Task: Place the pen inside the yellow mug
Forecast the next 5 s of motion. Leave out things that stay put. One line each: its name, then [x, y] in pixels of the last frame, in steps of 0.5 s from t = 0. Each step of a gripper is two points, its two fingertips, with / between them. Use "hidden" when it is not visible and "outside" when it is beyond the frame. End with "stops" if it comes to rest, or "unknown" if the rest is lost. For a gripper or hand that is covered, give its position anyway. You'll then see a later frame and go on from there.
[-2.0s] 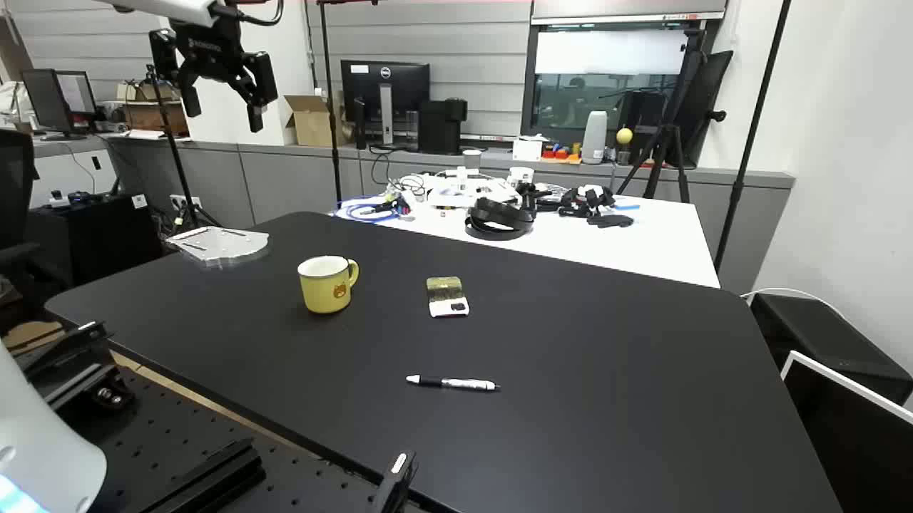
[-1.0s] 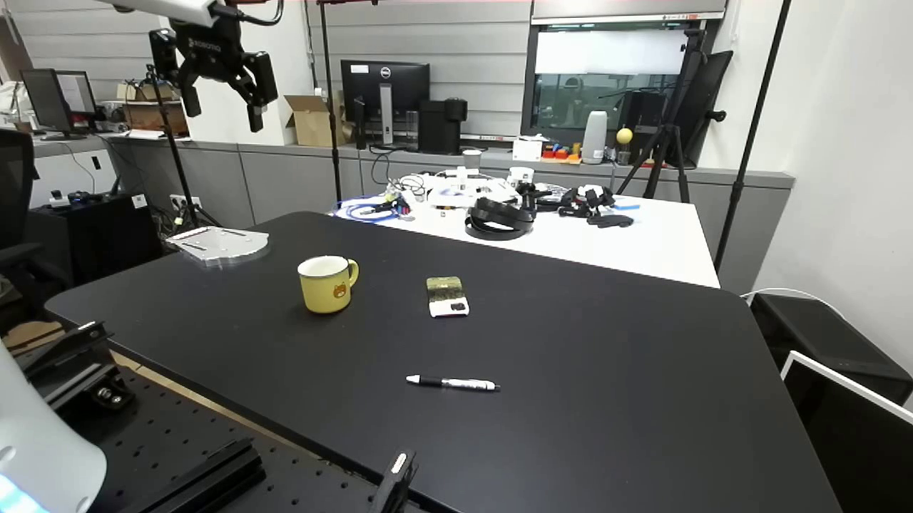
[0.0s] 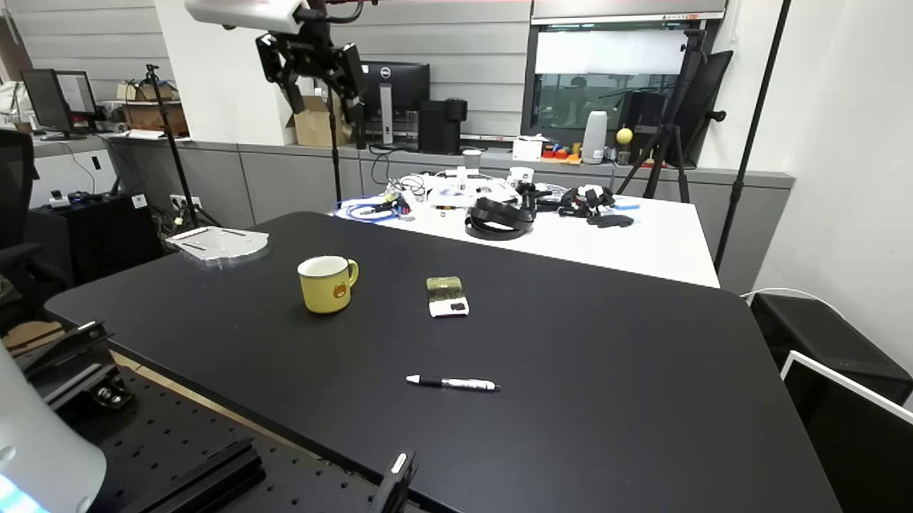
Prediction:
gripper: [350, 120]/[302, 111] [425, 139]/[387, 127] [456, 190]/[431, 169] [447, 262]/[442, 231] [420, 309]/[439, 274] [408, 308]/[433, 273] [409, 300]/[430, 264] [410, 300]/[430, 264] [415, 309]/[433, 272] [425, 343]/[440, 304] [428, 354]/[441, 315]

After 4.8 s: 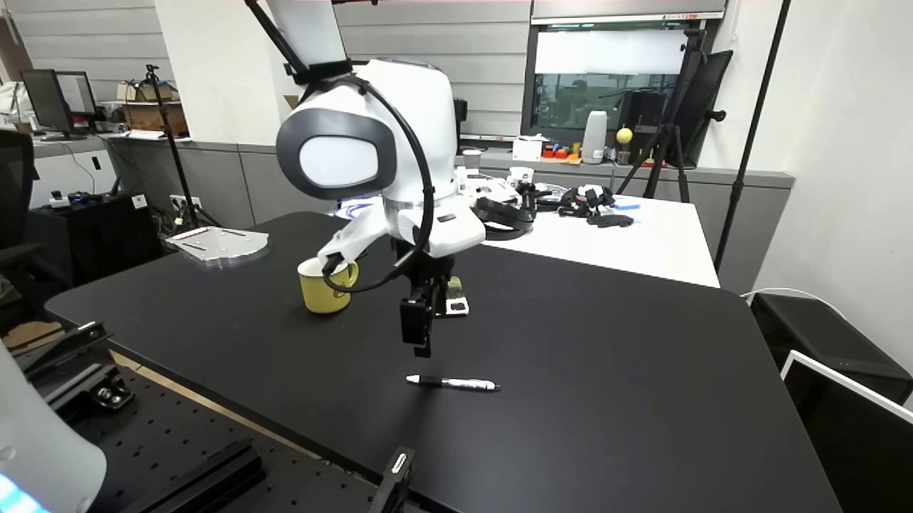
black and white pen: [452, 382] [452, 382] [452, 382] [453, 380] [454, 378] [456, 376] [462, 367] [465, 349] [428, 291] [392, 244] [360, 220]
gripper: [426, 351]/[441, 313] [430, 363]/[442, 325] [433, 374]/[443, 335] [436, 381]/[444, 342] [437, 390]/[445, 351] [448, 383]/[452, 362] [455, 375]/[456, 367] [458, 354]/[461, 347] [427, 294]/[432, 288] [383, 245]/[389, 240] [351, 223]/[357, 219]

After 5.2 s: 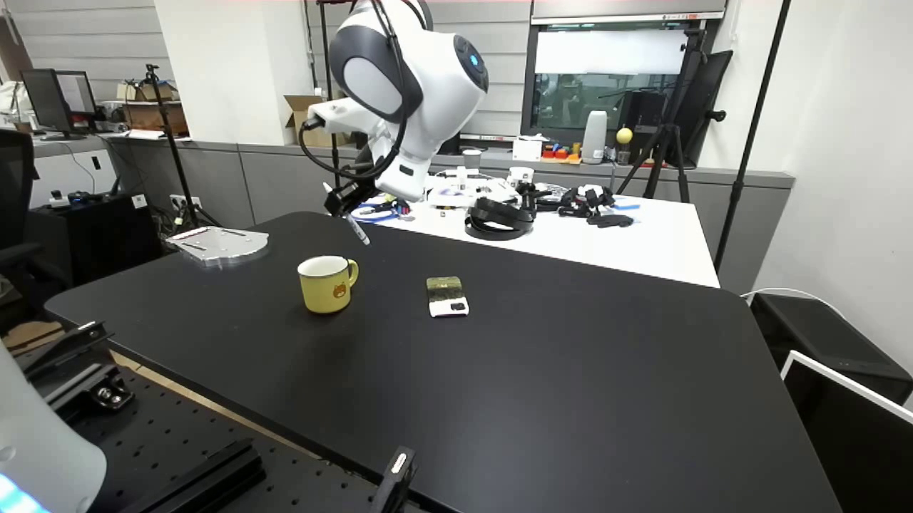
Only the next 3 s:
black and white pen: [347, 214] [328, 209] [319, 219] [314, 233] [317, 249] [316, 273] [315, 278]
gripper: [339, 216]/[346, 213] [319, 208]/[327, 205] [309, 218]/[317, 215] [305, 230]/[313, 227] [310, 249]/[318, 246] [309, 260]/[327, 251] [305, 251]/[339, 234]

